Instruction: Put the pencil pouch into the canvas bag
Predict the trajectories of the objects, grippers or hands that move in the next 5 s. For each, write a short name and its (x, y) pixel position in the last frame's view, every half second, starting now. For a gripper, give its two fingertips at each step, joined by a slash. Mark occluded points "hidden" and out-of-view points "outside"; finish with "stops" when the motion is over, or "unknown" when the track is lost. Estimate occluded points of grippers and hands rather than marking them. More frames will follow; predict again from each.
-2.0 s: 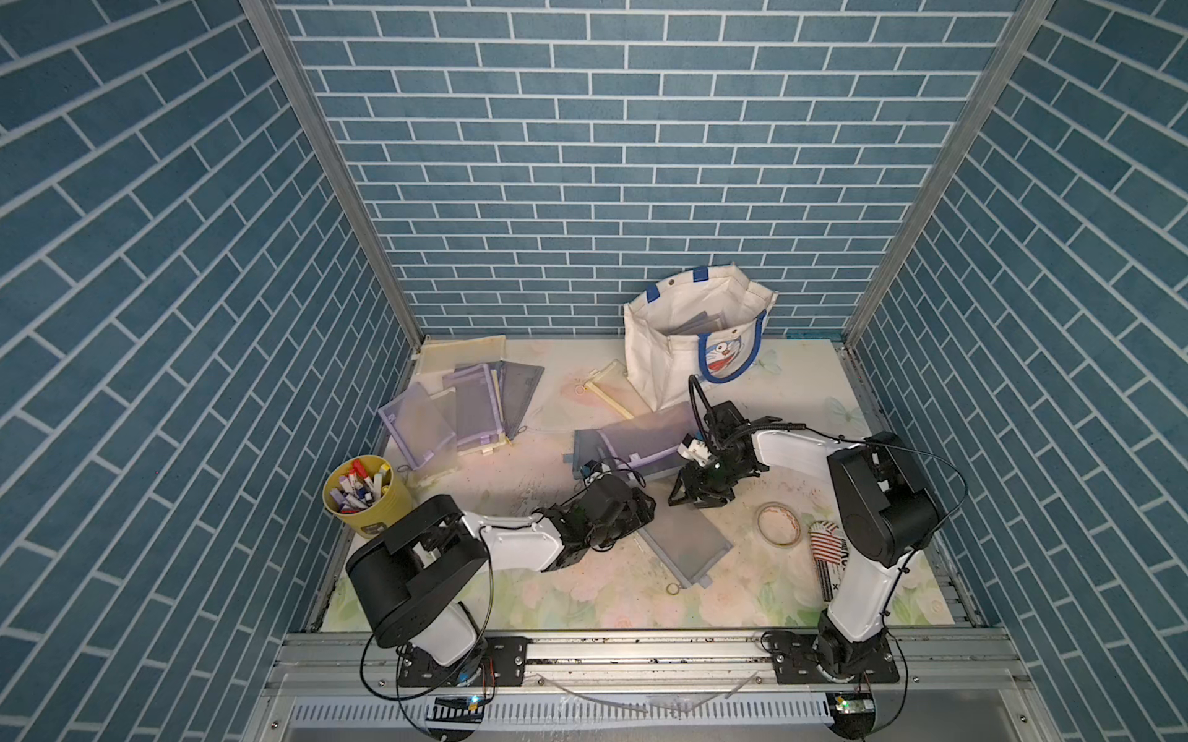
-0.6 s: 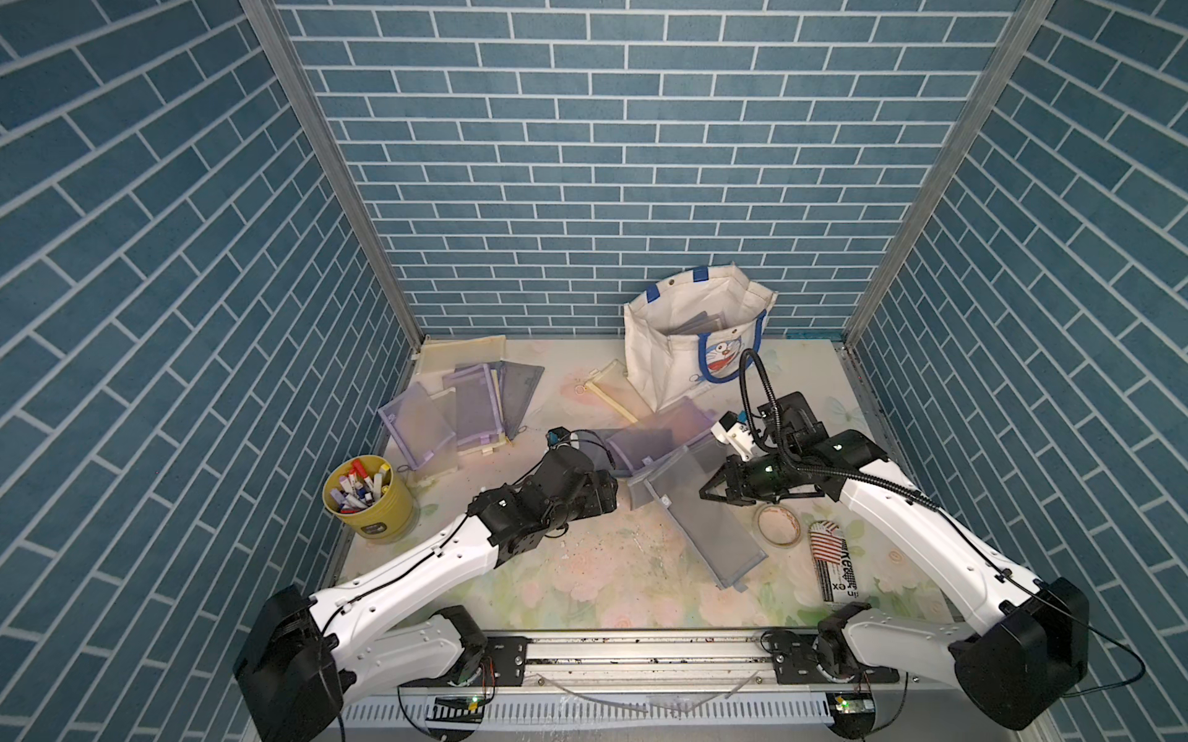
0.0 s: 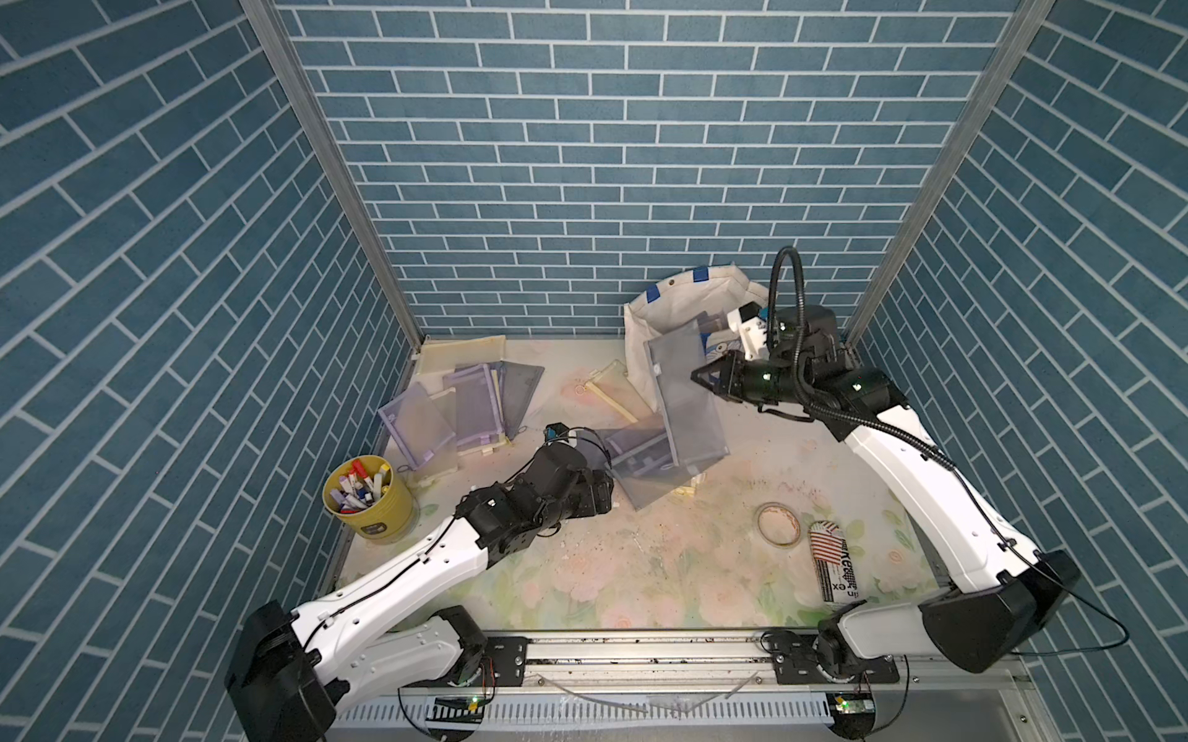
gray mesh pouch: (687, 395) (709, 293) (713, 268) (704, 297) (693, 322) (691, 315) (691, 312) (693, 330) (694, 343) stops
left gripper: (613, 480)/(609, 506) (611, 480)/(607, 506) (617, 470)/(615, 497) (618, 464)/(616, 492) (617, 462)/(615, 490) (615, 462)/(613, 490) (611, 460)/(610, 490) (614, 459)/(612, 488) (621, 454)/(620, 481) (634, 445)/(632, 467) (647, 435)/(645, 454)
right gripper: (691, 373)/(692, 378) (711, 282)/(713, 289) (708, 261)/(710, 268) (704, 276)/(705, 284) (691, 289)/(693, 296) (692, 284)/(694, 291) (691, 283)/(696, 300) (699, 276)/(706, 302) (703, 301)/(713, 331) (698, 378)/(714, 403) (693, 455)/(715, 476)

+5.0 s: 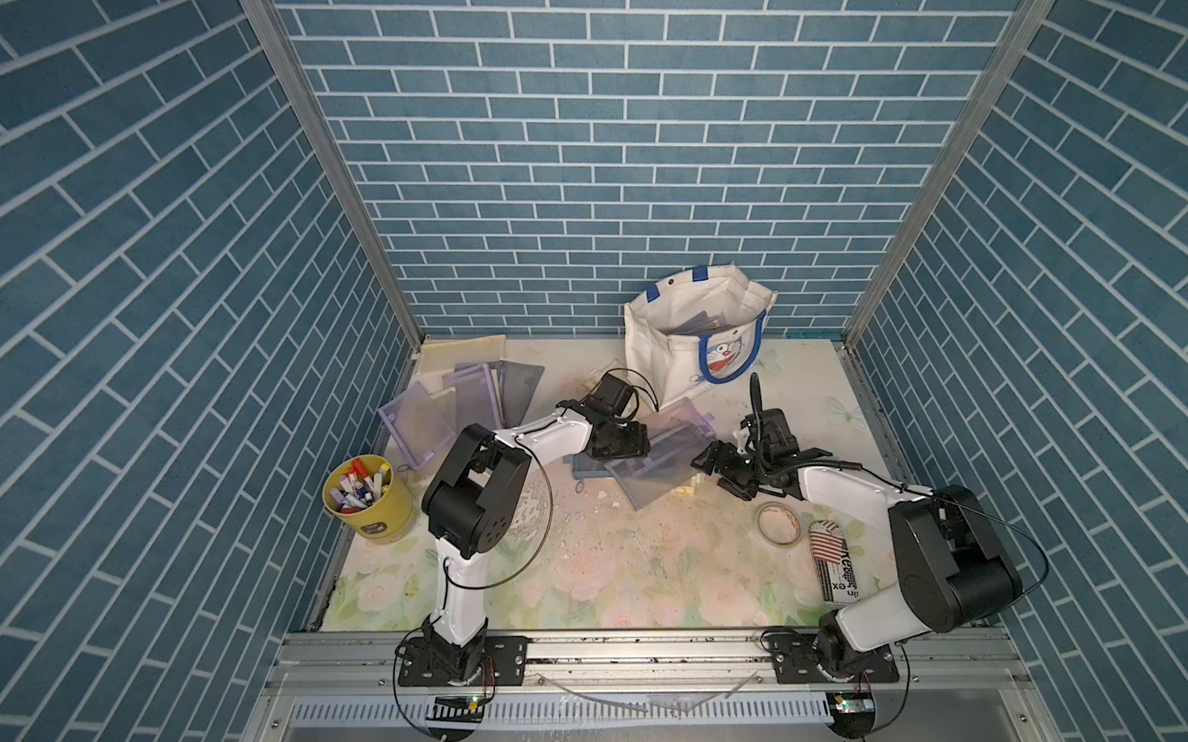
gray mesh pouch: (659, 464) (683, 482) (693, 490) (699, 479) (705, 440) (713, 333) (717, 279) (707, 277) (699, 298) (692, 329) (694, 340)
purple mesh pouch: (659, 438) (661, 456) stops
blue mesh pouch: (624, 453) (629, 499) (631, 512) stops
left gripper: (648, 434)/(646, 453) (670, 492)/(668, 508) (667, 496)/(665, 513) (676, 496)/(671, 506) (663, 470)/(657, 482) (632, 459)/(626, 483) (623, 461)/(618, 487) (621, 454)/(615, 480) (615, 445)/(611, 471) stops
right gripper: (692, 460)/(715, 480) (691, 467)/(705, 480) (695, 477)/(707, 487) (701, 475)/(707, 481) (708, 433)/(712, 439) (717, 325)/(719, 331) (718, 272)/(719, 279) (706, 271)/(708, 279) (699, 282)/(701, 290) (690, 303)/(694, 314) (695, 293)/(704, 313)

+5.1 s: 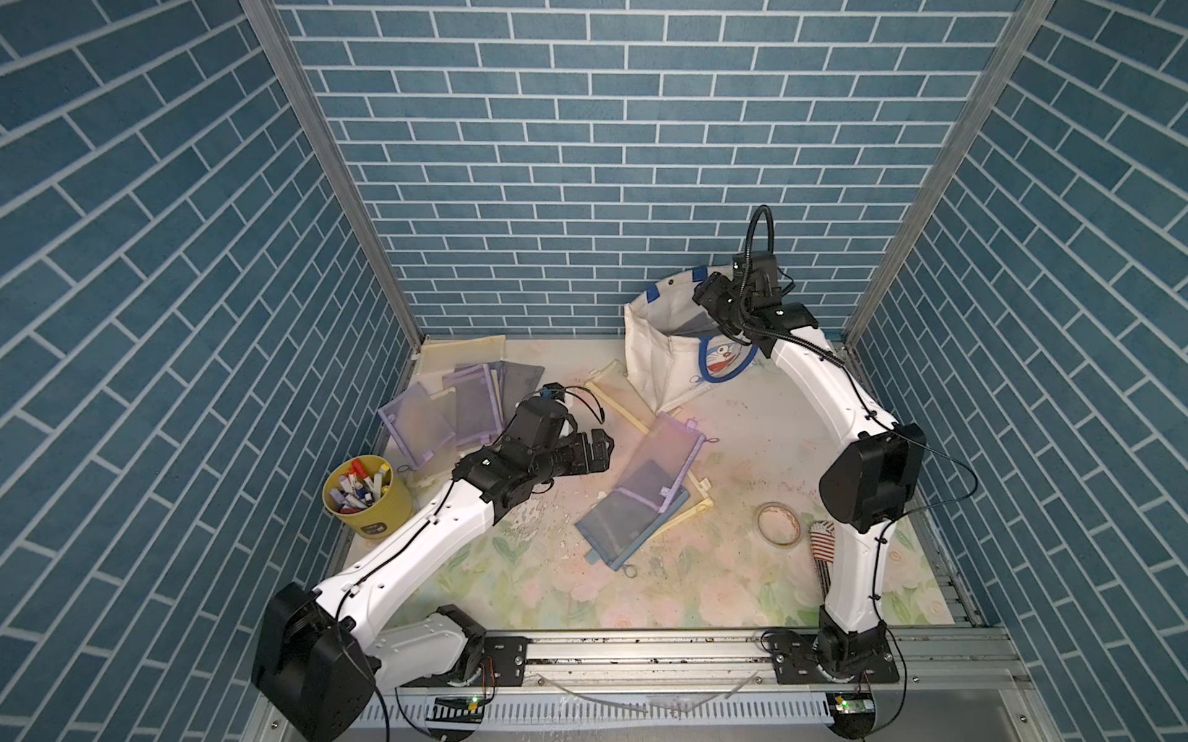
purple mesh pouch: (661, 464) (661, 464) (661, 464) (661, 463) (667, 460) (677, 454) (702, 409) (709, 324) (713, 284) (706, 307) (699, 329)
left gripper: (613, 440)/(609, 466) (621, 438)/(619, 461) (633, 435)/(634, 453) (643, 432)/(649, 447) (657, 432)/(661, 443) (662, 434)/(664, 446) (655, 435)/(650, 456) (647, 445)/(638, 469) (640, 447)/(630, 473) stops
right gripper: (696, 289)/(707, 312) (696, 332)/(708, 353) (690, 393)/(705, 413) (685, 441)/(699, 459) (682, 439)/(692, 450) (690, 433)/(696, 440) (715, 386)/(717, 391) (724, 306)/(726, 313) (728, 268)/(730, 276) (716, 284)/(719, 294) (703, 300)/(709, 313)

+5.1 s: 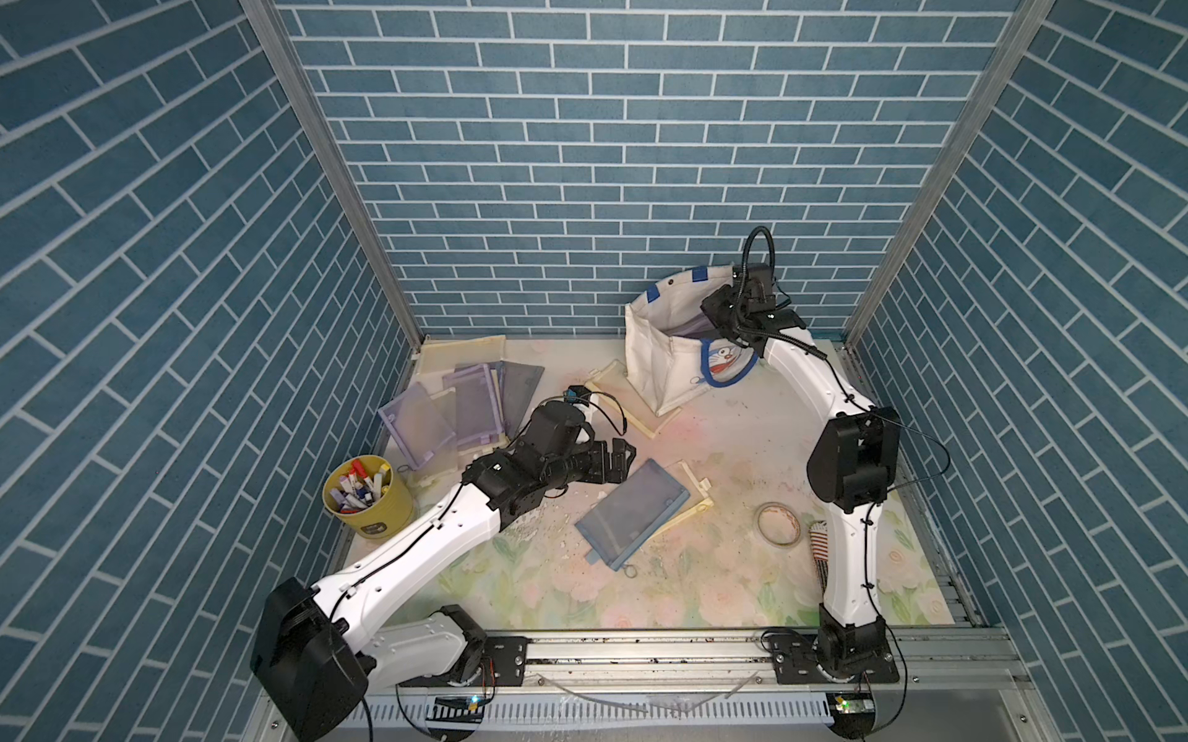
blue mesh pouch: (631, 514) (631, 514) (631, 514) (631, 514) (634, 516) (645, 525) (644, 526) (633, 511) (623, 492) (641, 459) (650, 442)
left gripper: (633, 451)/(626, 477) (621, 455)/(615, 483) (609, 465)/(607, 490) (611, 481)/(610, 502) (621, 494)/(620, 512) (636, 511)/(633, 529) (641, 513)/(635, 525) (636, 497)/(631, 507) (628, 477)/(625, 487) (647, 441)/(646, 449) (656, 424)/(654, 432)
right gripper: (702, 302)/(707, 315) (713, 301)/(720, 320) (697, 421)/(715, 438) (668, 479)/(691, 495) (663, 487)/(686, 502) (657, 486)/(680, 500) (651, 489)/(670, 501) (651, 472)/(670, 487) (651, 448)/(672, 466) (653, 433)/(670, 453) (658, 421)/(672, 440)

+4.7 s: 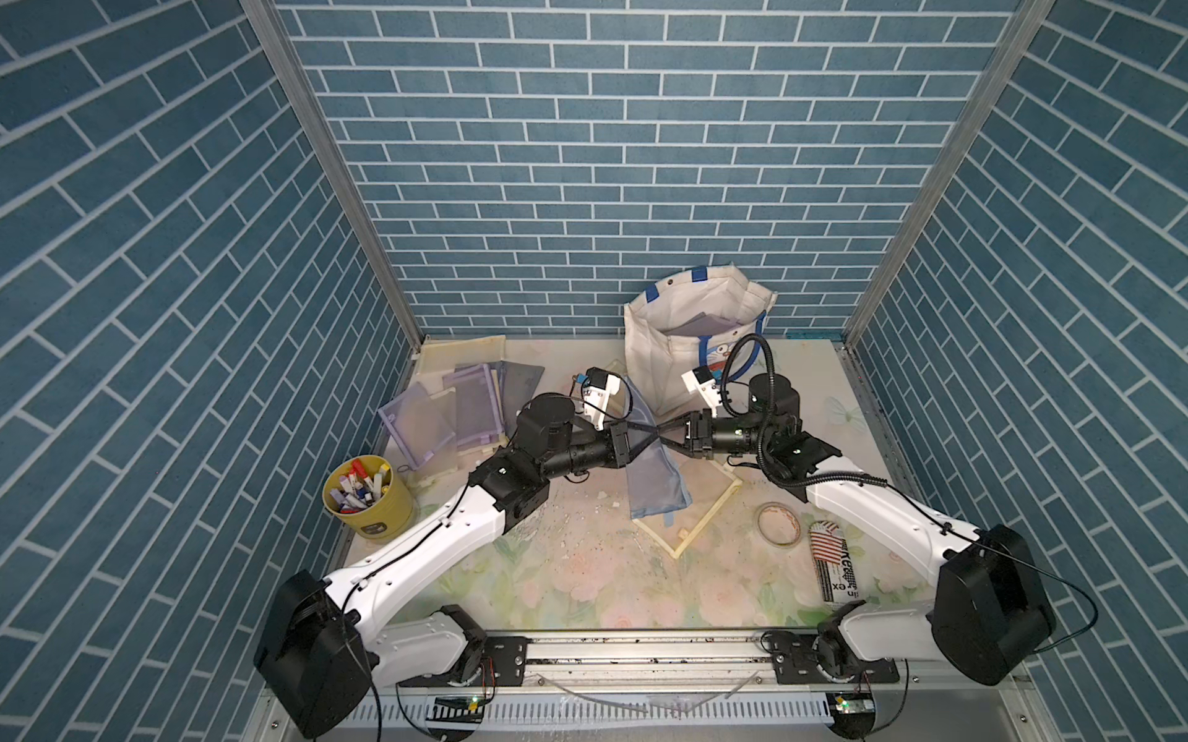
blue mesh pouch: (650, 449) (650, 438) (651, 429) (673, 384) (705, 312) (730, 251) (703, 289) (696, 312) (699, 330) (703, 336) (705, 338)
left gripper: (657, 430)/(655, 438) (655, 420)/(653, 427) (653, 412)/(651, 419) (636, 423)/(630, 441) (610, 440)/(600, 471) (600, 449)/(590, 482) (600, 446)/(590, 481) (598, 442)/(590, 477) (598, 439)/(592, 472) (603, 411)/(600, 437) (619, 386)/(616, 405)
right gripper: (653, 429)/(668, 449) (662, 416)/(674, 433) (668, 407)/(677, 419) (687, 366)/(691, 373) (717, 299)/(720, 307) (735, 247)/(737, 254) (704, 279)/(708, 287) (695, 300)/(700, 311) (700, 286)/(710, 309) (717, 300)/(721, 322) (731, 345)/(734, 367)

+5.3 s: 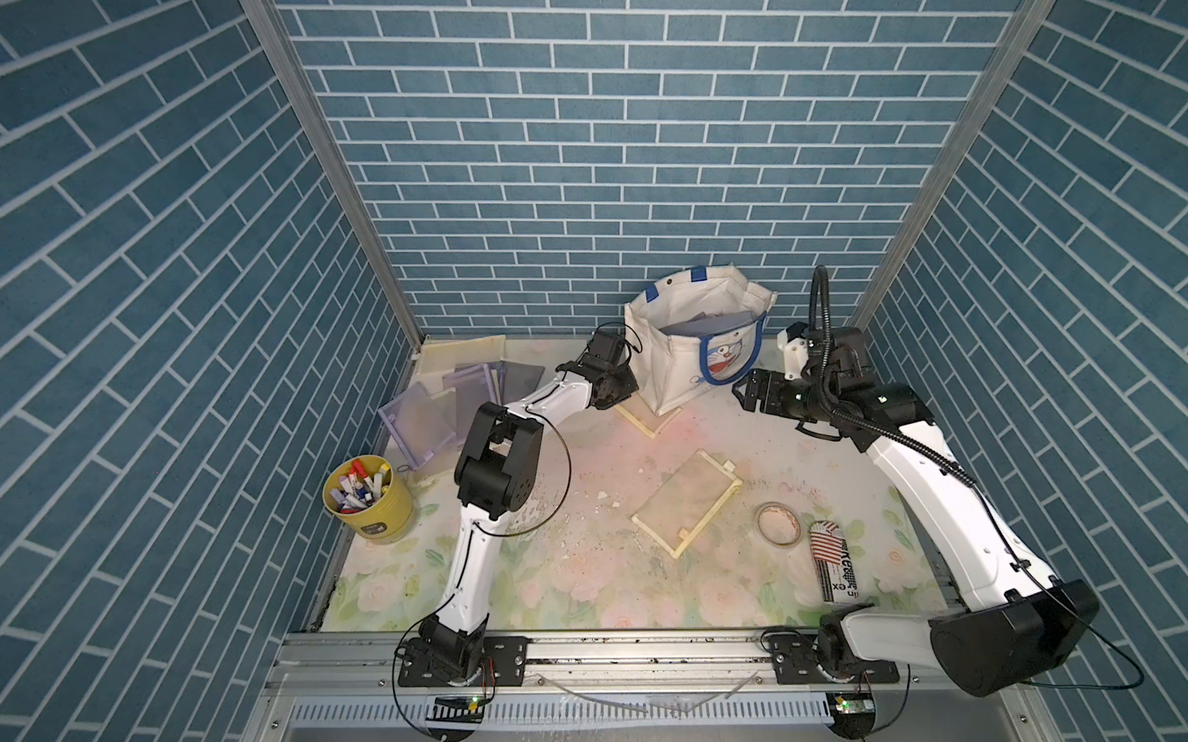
yellow mesh pouch: (637, 393) (637, 393) (627, 414) (604, 462) (583, 508) (584, 508) (586, 507) (593, 495) (600, 495) (617, 452) (652, 340)
left gripper: (633, 378)/(627, 395) (639, 386)/(631, 401) (626, 415)/(618, 429) (600, 464)/(593, 480) (573, 498)/(571, 519) (567, 490)/(569, 511) (563, 487)/(565, 501) (573, 473)/(574, 484) (580, 471)/(577, 482) (585, 476)/(584, 490) (597, 480)/(595, 506)
right gripper: (735, 384)/(744, 408) (726, 408)/(739, 430) (733, 418)/(746, 441) (716, 427)/(724, 448) (665, 429)/(661, 448) (630, 430)/(630, 447) (603, 439)/(621, 453) (593, 451)/(612, 462) (597, 470)/(608, 475) (619, 433)/(624, 438) (658, 320)/(660, 327)

